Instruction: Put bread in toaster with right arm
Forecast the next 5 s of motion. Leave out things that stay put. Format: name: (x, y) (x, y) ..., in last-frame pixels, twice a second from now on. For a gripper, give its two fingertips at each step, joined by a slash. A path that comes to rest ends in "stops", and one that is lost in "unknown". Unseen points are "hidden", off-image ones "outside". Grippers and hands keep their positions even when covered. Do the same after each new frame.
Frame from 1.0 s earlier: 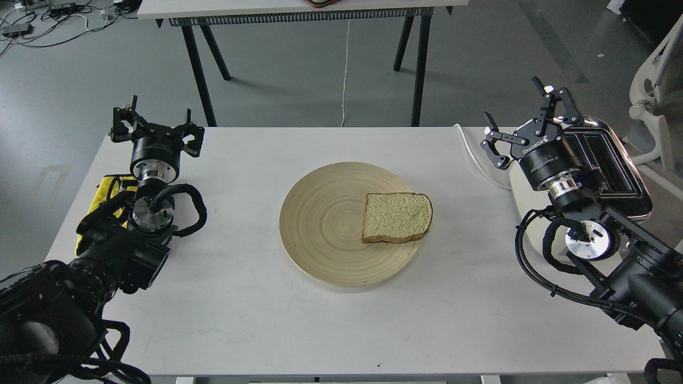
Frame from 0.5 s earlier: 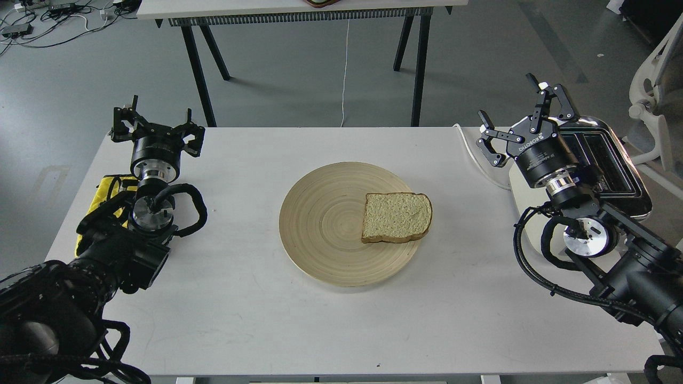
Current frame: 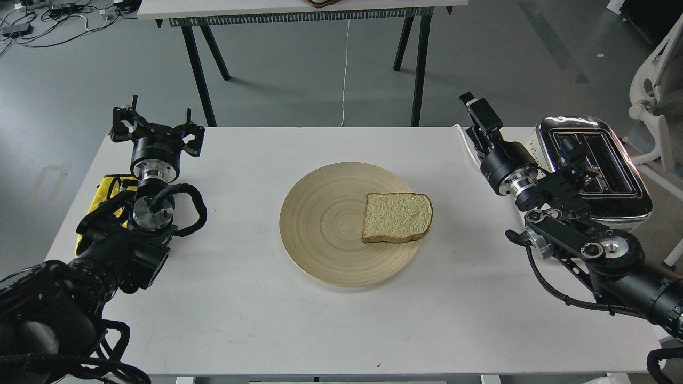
slice of bread: (396, 218) (396, 218) (396, 218) (396, 218) (396, 218) (397, 216) (397, 211) (428, 155) (532, 79) (668, 71) (640, 125)
robot's right gripper: (466, 102)/(477, 128) (432, 179)/(452, 196) (424, 191)/(440, 205) (428, 197)/(439, 206) (432, 198)/(440, 204) (437, 200)/(441, 203) (434, 195)/(435, 195) (451, 136)/(451, 137) (620, 13)/(620, 14) outside outside

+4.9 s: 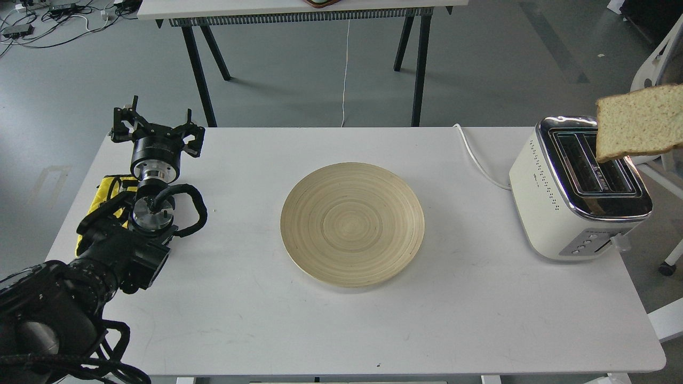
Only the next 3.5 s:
slice of bread: (644, 122) (622, 143) (615, 148) (607, 154) (587, 149) (584, 147) (589, 154) (584, 156)
robot's right gripper: outside outside (676, 116)/(677, 116) (661, 125)/(661, 125) (614, 125)/(624, 130) (612, 114)/(631, 123) (614, 92)/(646, 110) (627, 2)/(627, 44)

